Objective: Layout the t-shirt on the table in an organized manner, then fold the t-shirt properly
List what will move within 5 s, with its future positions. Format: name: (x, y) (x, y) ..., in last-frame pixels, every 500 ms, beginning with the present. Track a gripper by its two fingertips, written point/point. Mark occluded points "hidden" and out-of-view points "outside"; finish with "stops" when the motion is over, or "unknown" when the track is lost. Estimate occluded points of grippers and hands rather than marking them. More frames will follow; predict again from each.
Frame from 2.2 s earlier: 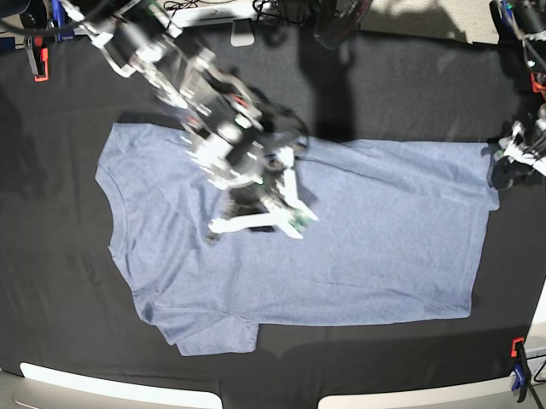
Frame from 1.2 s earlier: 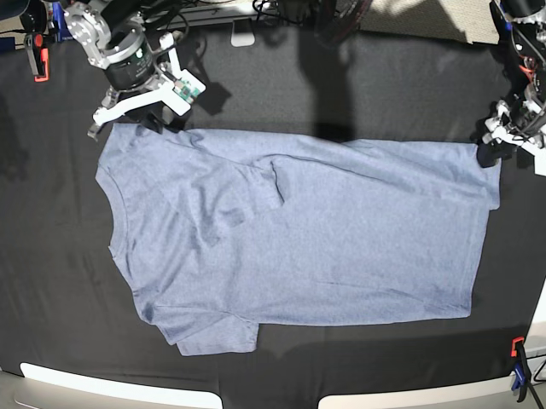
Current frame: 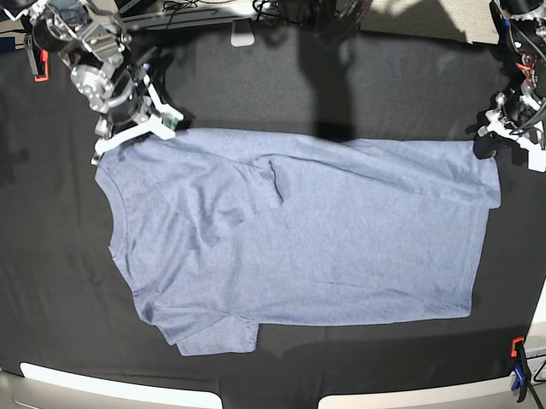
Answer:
blue t-shirt: (285, 228) (288, 205) (289, 192) (289, 179) (290, 166) stops
robot's left gripper: (477, 154)/(476, 154) (495, 112)/(493, 112) (494, 76)/(492, 76) (498, 78)/(497, 78) (504, 73)/(487, 70) (541, 147)/(522, 143) (544, 228)/(530, 232) (506, 258)/(489, 262) (487, 249)/(472, 253) (460, 248)/(459, 248) (459, 248)/(458, 248)
robot's right gripper: (132, 142)/(132, 143) (100, 110)/(100, 111) (102, 72)/(102, 73) (101, 55)/(101, 56) (108, 47)/(100, 67) (117, 117)/(98, 138) (133, 191)/(108, 201) (146, 201)/(122, 209) (145, 204)/(121, 211) (146, 255)/(121, 261) (144, 290)/(126, 290)

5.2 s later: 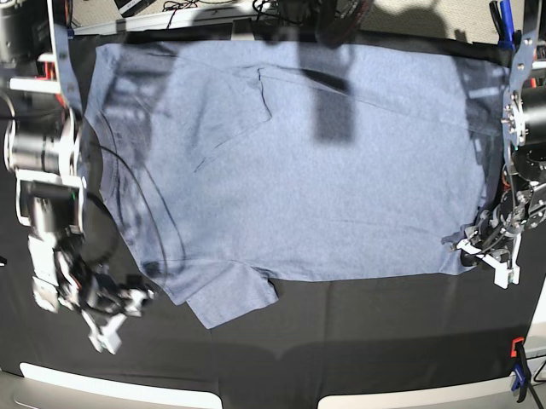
blue t-shirt: (290, 166) (290, 166) (290, 167) (289, 169) (290, 163) (292, 157) (293, 146) (290, 138) stops
robot's left gripper: (459, 248)/(458, 248) (459, 248)/(458, 248) (459, 250)/(458, 250) (471, 289)/(470, 290) (492, 262)/(491, 262) (518, 233)/(517, 233) (512, 203)/(512, 203) (505, 177)/(505, 177) (512, 168)/(499, 171) (518, 198)/(503, 198) (504, 194)/(488, 194)
robot's right gripper: (151, 295)/(132, 293) (153, 265)/(135, 266) (147, 261)/(143, 261) (142, 276)/(141, 276) (152, 277)/(151, 278) (138, 257)/(137, 257) (116, 217)/(115, 218) (108, 174)/(106, 175) (126, 148)/(102, 156) (173, 236)/(148, 240) (202, 233)/(179, 235)

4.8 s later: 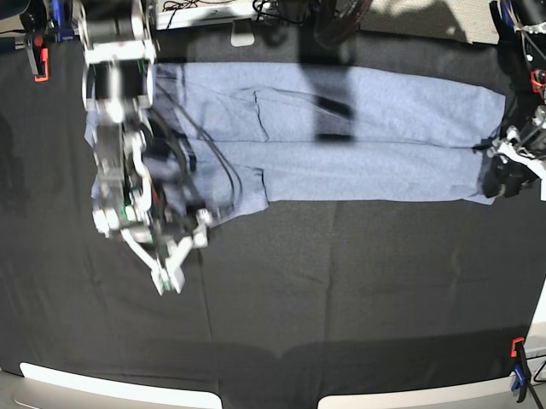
blue t-shirt: (290, 138) (290, 138) (290, 137) (290, 136) (291, 135) (291, 135) (291, 135) (291, 135) (296, 134) (296, 133) (272, 133)
robot's left gripper: (504, 194)/(489, 194) (504, 194)/(489, 194) (505, 194)/(489, 194) (504, 193)/(489, 194) (505, 194)/(489, 194) (504, 193)/(489, 193) (507, 155)/(492, 156) (486, 151)/(479, 153) (492, 154)/(491, 154) (512, 160)/(510, 160) (360, 160)/(358, 160)
robot's right gripper: (201, 237)/(178, 240) (199, 232)/(177, 234) (185, 238)/(183, 239) (227, 166)/(225, 168) (249, 112)/(247, 114) (289, 85)/(271, 99) (236, 115)/(217, 126) (230, 121)/(210, 131) (225, 123)/(206, 133) (204, 162)/(184, 173) (145, 191)/(124, 199)

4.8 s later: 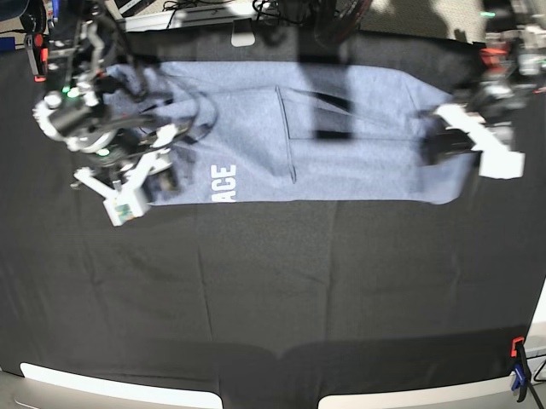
blue t-shirt: (283, 133) (256, 134) (252, 134) (247, 135) (247, 135) (247, 135) (247, 135) (252, 136) (291, 136) (330, 136) (338, 135)
robot's left gripper: (425, 161)/(423, 161) (303, 161)/(301, 161) (240, 187)/(217, 175) (323, 197)/(301, 185) (394, 175)/(374, 167) (393, 174)/(373, 166) (395, 172)/(374, 164) (418, 166)/(397, 159) (483, 160)/(464, 158) (490, 148)/(471, 146) (485, 149)/(467, 146)
robot's right gripper: (173, 186)/(152, 195) (133, 193)/(113, 200) (133, 191)/(113, 197) (120, 166)/(100, 171) (93, 127)/(76, 127) (133, 131)/(117, 130) (157, 134)/(155, 133) (193, 169)/(191, 170) (339, 175)/(337, 176) (432, 144)/(415, 158) (427, 167)/(410, 186)

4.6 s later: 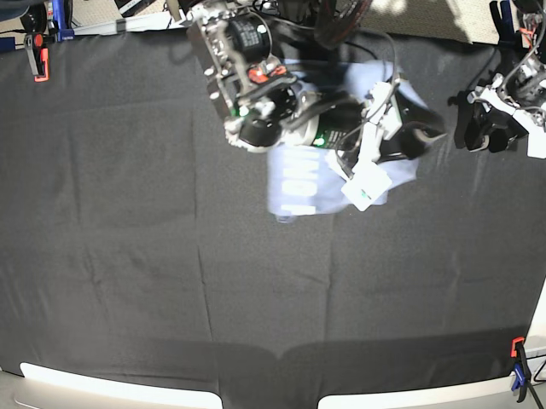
blue t-shirt: (338, 135) (338, 135) (339, 135) (340, 139) (347, 150) (353, 154) (357, 152) (368, 152) stops
robot's left gripper: (490, 150)/(472, 148) (468, 150)/(460, 148) (364, 102)/(364, 102) (378, 82)/(378, 82) (405, 145)/(405, 145) (432, 122)/(432, 122) (400, 122)/(400, 122) (434, 186)/(434, 186) (480, 149)/(480, 149) (478, 7)/(478, 7) outside
robot's right gripper: (452, 138)/(436, 153) (406, 184)/(391, 198) (328, 236)/(328, 236) (286, 218)/(286, 218) (277, 184)/(277, 184) (258, 226)/(258, 226) (293, 182)/(293, 182) (309, 130)/(309, 130) (211, 139)/(211, 139) outside outside

